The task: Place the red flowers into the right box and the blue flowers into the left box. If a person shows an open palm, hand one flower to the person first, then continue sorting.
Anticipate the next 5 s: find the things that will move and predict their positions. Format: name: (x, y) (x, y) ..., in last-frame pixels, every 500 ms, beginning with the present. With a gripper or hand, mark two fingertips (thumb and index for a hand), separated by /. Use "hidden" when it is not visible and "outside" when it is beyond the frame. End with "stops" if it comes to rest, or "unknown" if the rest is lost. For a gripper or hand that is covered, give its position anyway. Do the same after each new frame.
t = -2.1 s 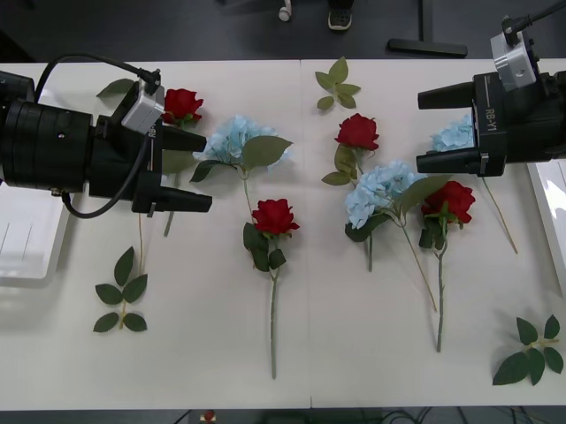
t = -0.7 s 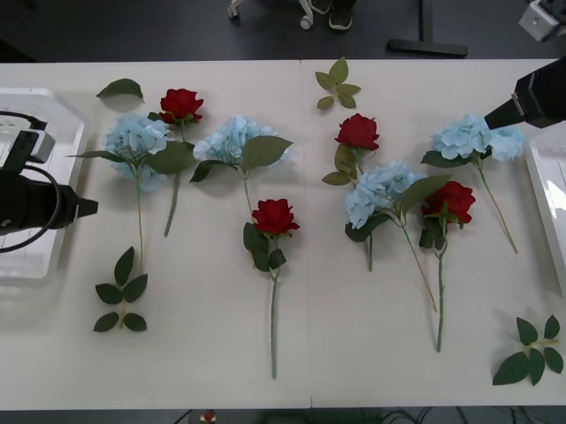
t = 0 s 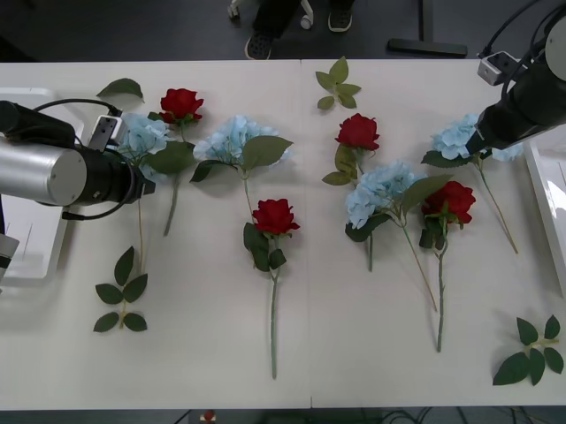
blue hydrangea: (139, 162) (139, 162) (130, 146) (100, 124) (11, 81) hidden (5, 161) (11, 163) stops
dark green leaf sprig: (121, 293) (121, 293) (115, 300) (110, 306) stops
left gripper: (154, 187)/(141, 182) (165, 193)/(131, 184) (139, 178)/(121, 172) (118, 165)/(113, 163) outside outside outside outside (42, 118)/(37, 117) (155, 140)/(146, 137) (186, 157)/(162, 153)
right gripper: (470, 150)/(467, 146) (500, 165)/(497, 160) (483, 179)/(492, 170) (469, 190)/(489, 177) (466, 185)/(490, 174) (470, 186)/(491, 175) (477, 187)/(489, 178) (482, 183)/(486, 180) (469, 184)/(489, 175) (464, 184)/(489, 175) (469, 184)/(489, 176)

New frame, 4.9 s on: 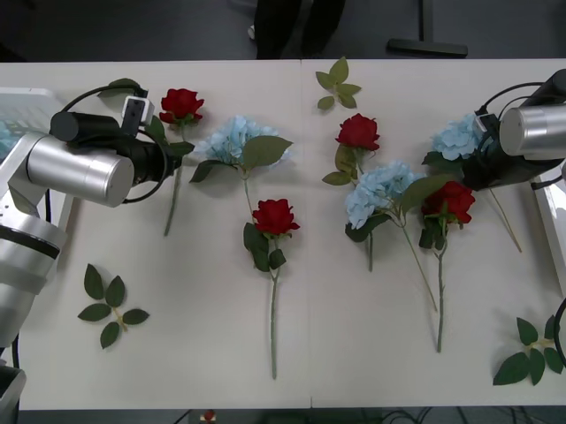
blue hydrangea: (477, 154) (477, 155) (459, 95) (441, 35) (429, 13) (388, 14) (306, 18) (286, 21) (265, 23) hidden hidden
left gripper: (181, 163)/(159, 157) (203, 134)/(172, 134) (195, 134)/(176, 133) (188, 134)/(179, 132) (174, 138)/(170, 135) (173, 138)/(169, 135) stops
right gripper: (466, 184)/(490, 175) (482, 185)/(486, 182) (455, 123)/(459, 121) (428, 62)/(432, 61) (408, 40)/(412, 39) (362, 39)/(366, 39) (306, 2)/(311, 1) (282, 1)/(286, 0) (258, 0)/(262, 0) (242, 0)/(257, 0) (239, 6)/(248, 9)
human hand: outside outside outside (233, 0)/(248, 42) (216, 0)/(231, 45) (199, 0)/(216, 43) (195, 0)/(212, 37) (217, 2)/(230, 27) (239, 3)/(248, 17) outside outside

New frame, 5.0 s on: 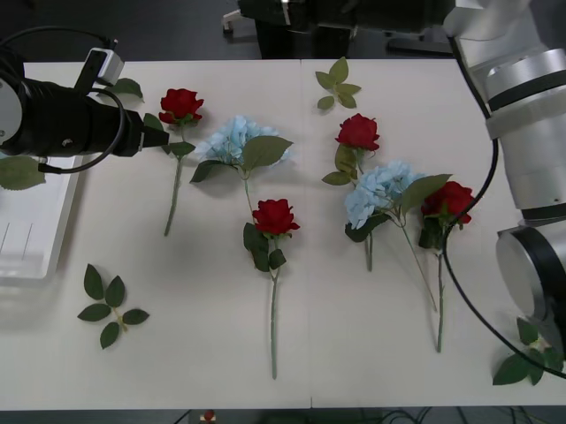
red rose: (177, 135) (177, 135) (177, 135) (177, 135) (180, 135) (184, 135) (184, 136) (182, 125) (215, 69) (276, 53) (300, 48)
red rose: (444, 230) (444, 230) (444, 230) (444, 230) (444, 230) (444, 230) (444, 230) (444, 230) (446, 236) (449, 179) (498, 129)
left gripper: (169, 139)/(165, 136) (157, 126)/(144, 125) (173, 141)/(152, 140) (190, 157)/(161, 153) (193, 161)/(172, 158) (186, 159)/(181, 158) (182, 153)/(177, 151) (187, 148)/(182, 145) (226, 97)/(222, 94) (295, 85)/(290, 81) (320, 65)/(314, 61)
right gripper: (239, 6)/(248, 9) (377, 57)/(375, 51) (440, 120)/(438, 114) (480, 184)/(478, 179) (479, 225)/(479, 219) (462, 247)/(464, 241) (429, 244)/(450, 236) (424, 245)/(451, 237) (441, 248)/(450, 244) (448, 193)/(454, 190) outside

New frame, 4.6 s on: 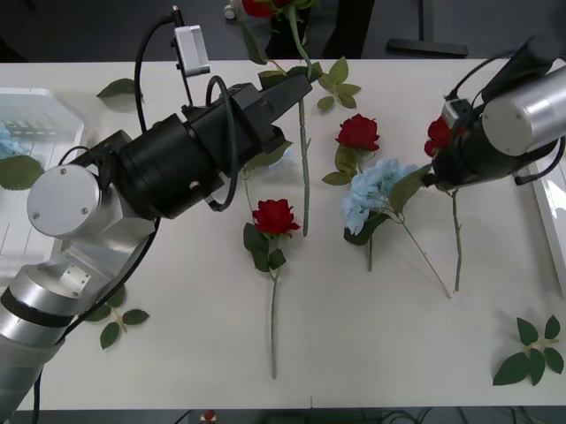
red rose: (288, 51) (303, 47) (316, 45) (325, 47) (327, 48) (327, 48) (327, 48) (327, 48) (329, 47) (334, 46) (334, 46)
red rose: (450, 165) (511, 120) (559, 84) hidden hidden hidden hidden hidden hidden hidden hidden
left gripper: (310, 84)/(304, 79) (323, 61)/(317, 56) (336, 43)/(329, 38) (346, 46)/(340, 41) (348, 47)/(342, 42) (348, 47)/(342, 42) (348, 47)/(342, 42) (348, 47)/(342, 42) (350, 46)/(344, 41) (356, 44)/(349, 39) (356, 44)/(349, 39)
right gripper: (449, 180)/(455, 178) outside outside outside outside outside outside outside (499, 117)/(502, 114) (480, 159)/(484, 157) (452, 185)/(462, 184)

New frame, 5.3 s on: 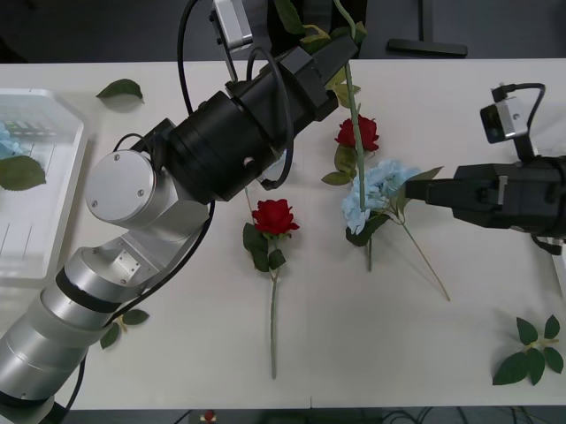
red rose: (334, 46) (334, 46) (332, 45) (338, 47) (388, 45) (439, 44) (519, 46) (556, 59) hidden hidden hidden
blue hydrangea: (241, 159) (241, 159) (241, 159) (241, 159) (241, 159) (241, 159) (241, 159) (241, 159) (241, 159) (241, 159) (233, 139)
left gripper: (356, 44)/(349, 39) (356, 44)/(349, 39) (358, 43)/(347, 41) (355, 49)/(324, 60) (285, 104)/(266, 108) (215, 158)/(207, 156) (229, 167)/(214, 165) (250, 181)/(224, 178) (264, 186)/(233, 184) (249, 191)/(244, 190) (236, 169)/(231, 168)
right gripper: (406, 190)/(425, 191) (342, 179)/(337, 170) (336, 171)/(339, 168) (349, 170)/(352, 167) (405, 162)/(408, 159) (462, 154)/(464, 151) outside outside outside outside outside

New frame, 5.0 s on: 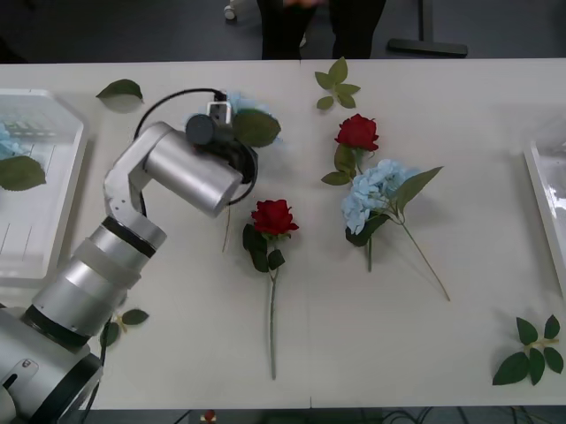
blue hydrangea: (233, 138) (139, 76) (103, 72) stops
blue hydrangea: (388, 205) (388, 205) (388, 205) (388, 205) (388, 205) (388, 205) (388, 205) (388, 205) (388, 205) (395, 193) (401, 183)
left gripper: (235, 168)/(230, 167) (137, 112)/(132, 110) (100, 108)/(95, 106) stops
right gripper: outside outside outside outside (488, 238)/(486, 232) (436, 237)/(434, 230) (404, 235)/(417, 225) (405, 247)/(425, 235) (409, 243)/(416, 239) (414, 230)/(420, 226) (418, 219)/(424, 216)
human hand: (276, 0)/(288, 4) (260, 0)/(272, 34) (262, 0)/(276, 32) (262, 0)/(277, 36) (262, 0)/(276, 41) (260, 0)/(274, 40) (257, 0)/(272, 38) (255, 0)/(271, 35) stops

